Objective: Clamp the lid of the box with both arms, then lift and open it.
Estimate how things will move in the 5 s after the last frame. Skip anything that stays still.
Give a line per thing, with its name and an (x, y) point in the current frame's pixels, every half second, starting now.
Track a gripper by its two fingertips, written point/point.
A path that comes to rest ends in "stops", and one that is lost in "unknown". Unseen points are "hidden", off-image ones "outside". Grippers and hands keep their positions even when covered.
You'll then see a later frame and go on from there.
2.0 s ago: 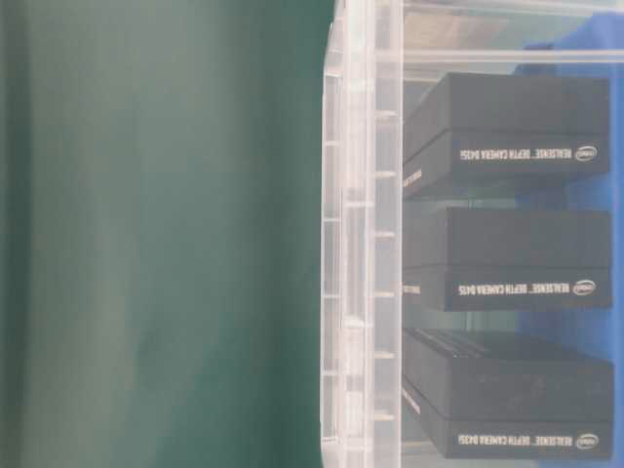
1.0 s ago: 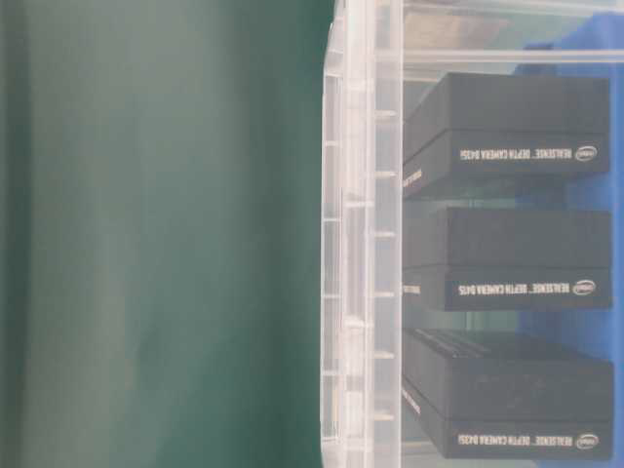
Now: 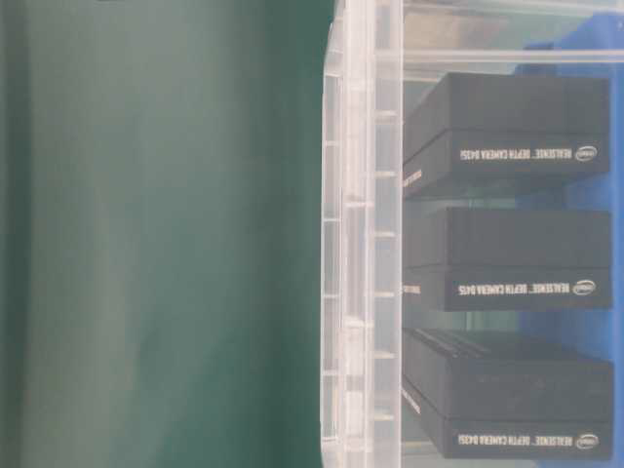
clear plastic box lid: (345, 261) (345, 261) (345, 261) (345, 262) (344, 263) (344, 264) (326, 266) (284, 267) (257, 268) (250, 270) (242, 273)
right gripper: outside outside outside outside outside outside (382, 8)/(382, 0) (343, 8)/(343, 0) (321, 9)/(321, 0) outside outside

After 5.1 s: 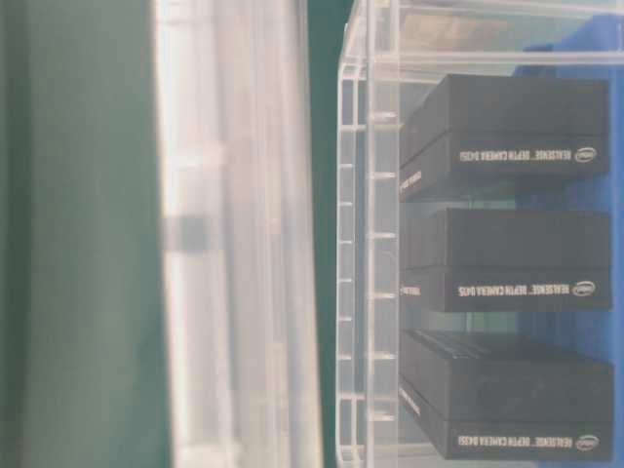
clear plastic box lid: (241, 273) (317, 273) (449, 273) (528, 273) (564, 273) (599, 273) hidden hidden hidden hidden hidden

